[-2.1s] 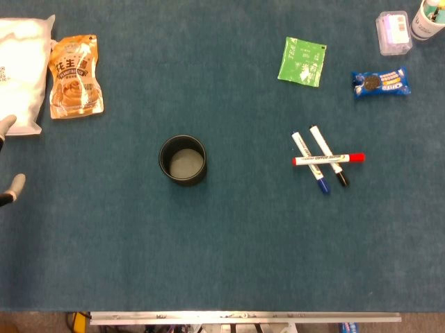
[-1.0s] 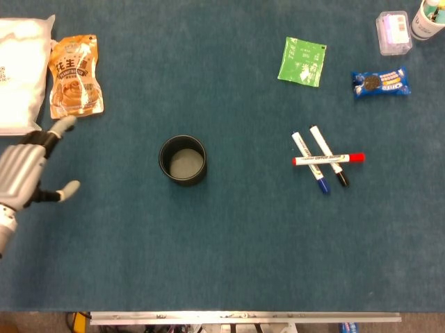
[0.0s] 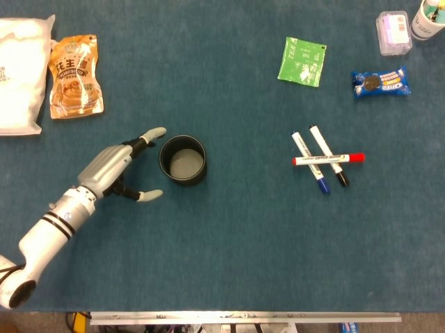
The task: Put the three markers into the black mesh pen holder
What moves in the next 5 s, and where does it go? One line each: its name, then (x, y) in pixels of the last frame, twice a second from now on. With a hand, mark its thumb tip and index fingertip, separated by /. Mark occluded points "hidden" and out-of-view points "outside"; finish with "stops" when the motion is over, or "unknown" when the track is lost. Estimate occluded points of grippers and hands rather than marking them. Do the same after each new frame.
red-capped marker: (328, 160) (328, 160) (328, 160) (328, 160) (328, 160) (328, 160) (328, 160) (328, 160) (328, 160) (328, 160) (325, 149)
left robot hand: (162, 192)/(165, 130) (175, 186)/(177, 124) (185, 183)/(188, 128) (188, 182)/(191, 133) (190, 184)/(197, 133) (185, 188)/(194, 136) (179, 194)/(191, 142) (179, 195)/(191, 143) (178, 194)/(189, 142) stops
right robot hand: outside outside outside outside (434, 155)/(429, 120) (356, 169)/(345, 145) (324, 167)/(315, 149) (311, 169)/(302, 155) (309, 167)/(301, 154) (305, 167)/(298, 155) (305, 162)/(300, 154)

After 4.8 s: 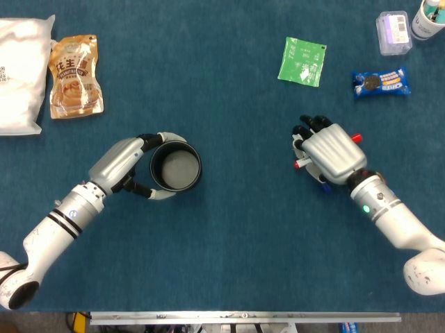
black mesh pen holder: (176, 166) (178, 165) (201, 166) (219, 159) (224, 153) (218, 150) (208, 146) (204, 151) (202, 153) (200, 154) (198, 154)
red-capped marker: (327, 151) (321, 146) (281, 130) (228, 146) (212, 155) (208, 150) (207, 153) (205, 160) (202, 162) stops
left robot hand: (175, 193)/(186, 142) (178, 191)/(188, 140) (199, 191)/(209, 140) (215, 184)/(222, 133) (219, 180)/(225, 127) (214, 176)/(222, 122) (203, 173)/(214, 119) (198, 179)/(212, 125) (195, 181)/(210, 127) (193, 182)/(207, 128) (192, 181)/(206, 128)
right robot hand: (306, 166)/(300, 157) (303, 157)/(298, 149) (275, 141)/(268, 129) (227, 157)/(217, 145) (210, 165)/(201, 154) (228, 164)/(202, 113) (304, 167)/(288, 137) (341, 183)/(325, 167) (341, 186)/(324, 173) (335, 184)/(317, 172) (326, 180)/(308, 171)

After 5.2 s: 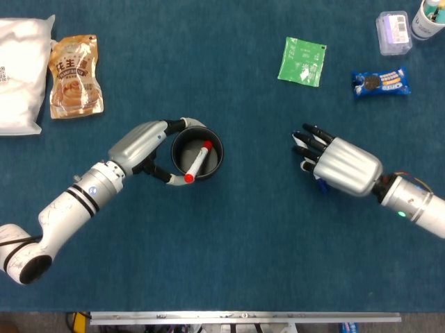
black mesh pen holder: (197, 153) (196, 153) (195, 153) (195, 151) (195, 150) (202, 148) (210, 150) (214, 149) (208, 147) (202, 146) (199, 147)
red-capped marker: (198, 162) (197, 161) (197, 161) (196, 160) (197, 158) (202, 156) (211, 158) (214, 158) (212, 157) (201, 157) (199, 159)
blue-capped marker: (311, 162) (309, 162) (311, 162) (315, 156) (309, 146) (280, 134) (249, 142) (221, 150) (211, 144) (214, 150) (208, 153)
black-capped marker: (329, 155) (330, 155) (330, 155) (337, 153) hidden (347, 150) stops
left robot hand: (191, 181)/(205, 127) (191, 181)/(204, 126) (190, 181)/(204, 126) (190, 180)/(203, 126) (191, 179)/(203, 124) (196, 176)/(208, 122) (205, 178)/(217, 123) (208, 176)/(221, 122) (203, 174)/(215, 120) (198, 173)/(209, 120) (195, 174)/(207, 121)
right robot hand: (323, 179)/(305, 171) (318, 177)/(303, 171) (316, 175)/(304, 170) (314, 169)/(305, 165) (310, 159)/(302, 152) (287, 147)/(280, 136) (261, 156)/(249, 141) (232, 165)/(218, 144) (237, 165)/(213, 118) (296, 147)/(278, 112) (353, 159)/(338, 141)

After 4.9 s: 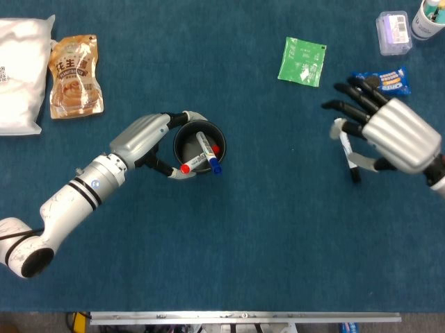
black mesh pen holder: (200, 146) (197, 147) (197, 147) (196, 147) (194, 146) (195, 146) (199, 146) (207, 147) (210, 148) (206, 146) (203, 150)
red-capped marker: (200, 159) (198, 159) (198, 159) (197, 159) (195, 159) (196, 158) (200, 158) (207, 159) (210, 160) (208, 160) (204, 162)
blue-capped marker: (209, 153) (206, 153) (207, 153) (206, 152) (204, 152) (205, 151) (209, 151) (216, 153) (218, 154) (216, 152) (212, 155)
black-capped marker: (347, 150) (347, 150) (346, 150) (346, 149) (350, 148) (335, 140) (297, 136) (247, 142) (223, 152) (207, 151) (204, 154)
left robot hand: (195, 173)/(207, 121) (193, 174)/(204, 121) (194, 174)/(204, 121) (192, 173)/(204, 121) (191, 173)/(202, 121) (192, 172)/(202, 120) (195, 172)/(206, 119) (202, 174)/(213, 121) (206, 174)/(216, 121) (202, 173)/(212, 120) (199, 176)/(208, 125)
right robot hand: (348, 157)/(334, 137) (370, 170)/(353, 157) (365, 169)/(347, 160) (352, 166)/(335, 160) (349, 164)/(334, 160) (333, 157)/(323, 151) (300, 153)/(293, 142) (259, 158)/(248, 142) (232, 166)/(222, 152) (227, 167)/(205, 104) (287, 130)/(276, 60)

